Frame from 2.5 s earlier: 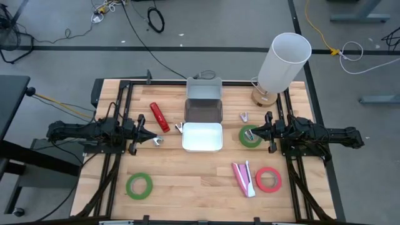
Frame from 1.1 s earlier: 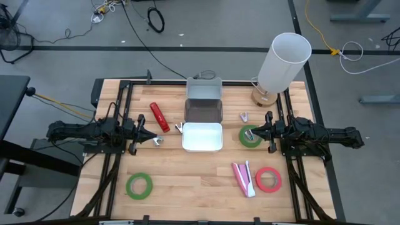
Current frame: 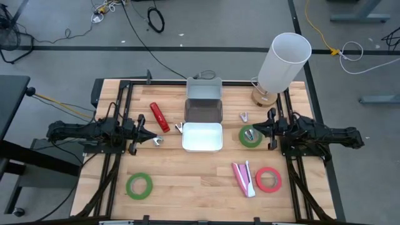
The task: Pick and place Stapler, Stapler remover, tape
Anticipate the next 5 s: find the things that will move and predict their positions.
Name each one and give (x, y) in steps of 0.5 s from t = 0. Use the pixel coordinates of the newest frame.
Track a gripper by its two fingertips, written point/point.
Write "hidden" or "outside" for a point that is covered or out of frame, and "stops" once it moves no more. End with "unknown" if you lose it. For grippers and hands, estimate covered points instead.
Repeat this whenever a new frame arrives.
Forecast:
robot's right gripper: (253, 126)/(253, 125) (258, 118)/(258, 117) (260, 108)/(260, 107) (258, 99)/(258, 99) (249, 100)/(249, 100) (237, 110)/(237, 110) (233, 118)/(233, 118) (230, 120)/(230, 120) (230, 117)/(230, 117) (237, 109)/(238, 109) (244, 113)/(244, 112)

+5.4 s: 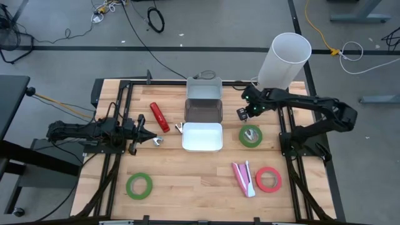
pale pink staple remover: (244, 117) (244, 117) (244, 117) (244, 117) (244, 117) (244, 117) (244, 117) (244, 117) (243, 117) (238, 116) (229, 114)
robot's right gripper: (247, 114)/(247, 113) (247, 113)/(250, 112) (242, 114)/(248, 113) (243, 113)/(248, 113) (244, 113)/(248, 112) (244, 112)/(247, 112) (244, 113)/(247, 113) (246, 116)/(248, 115) (244, 116)/(246, 116) (236, 112)/(237, 112) (229, 107)/(230, 106)

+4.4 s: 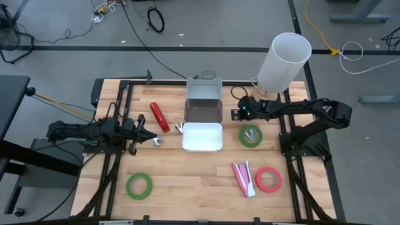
pale pink staple remover: (240, 116) (231, 113) (219, 117) (214, 125) (209, 134) (206, 141) (204, 144) (196, 142) stops
robot's right gripper: (238, 114)/(239, 114) (231, 107)/(232, 107) (218, 110)/(219, 110) (210, 124)/(210, 123) (207, 132)/(207, 131) (202, 140)/(202, 138) (202, 143)/(203, 141) (201, 143)/(204, 137) (204, 139)/(207, 133) (218, 138)/(220, 132) (231, 141)/(234, 135)

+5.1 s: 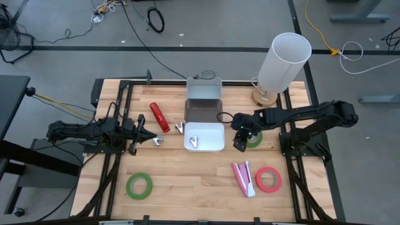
green tape roll: (251, 136) (251, 136) (251, 136) (250, 137) (249, 137) (249, 137) (251, 137) (250, 134) (244, 125) (228, 114) (212, 106)
robot's right gripper: (233, 141)/(236, 135) (240, 141)/(244, 136) (243, 143)/(248, 138) (240, 146)/(244, 141) (240, 146)/(244, 141) (241, 146)/(244, 142) (242, 146)/(243, 143) (245, 143)/(246, 140) (236, 137)/(238, 134) (224, 124)/(225, 122) (206, 115)/(207, 113)

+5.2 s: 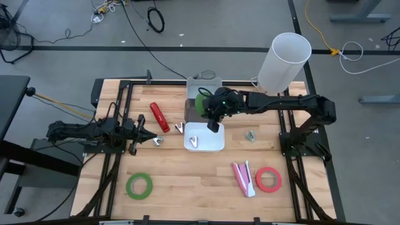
green tape roll: (206, 104) (207, 108) (206, 110) (205, 112) stops
robot's right gripper: (202, 115)/(203, 112) (202, 117)/(203, 114) (204, 118)/(206, 115) (203, 120)/(207, 113) (207, 120)/(211, 113) (218, 126)/(221, 119) (231, 137)/(237, 131) (242, 135)/(250, 132) (249, 135)/(257, 133) stops

